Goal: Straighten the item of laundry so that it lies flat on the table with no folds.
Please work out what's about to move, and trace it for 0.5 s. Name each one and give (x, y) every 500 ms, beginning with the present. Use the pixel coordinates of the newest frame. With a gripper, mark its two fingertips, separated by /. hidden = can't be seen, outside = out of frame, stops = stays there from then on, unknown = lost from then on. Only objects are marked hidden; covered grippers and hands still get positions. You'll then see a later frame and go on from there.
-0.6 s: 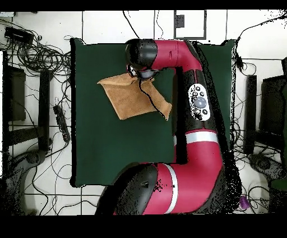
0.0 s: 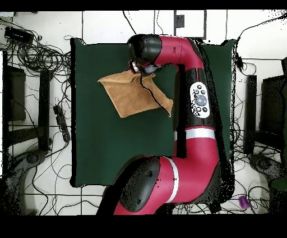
gripper: (143, 68)/(144, 68) (143, 70)/(151, 67)

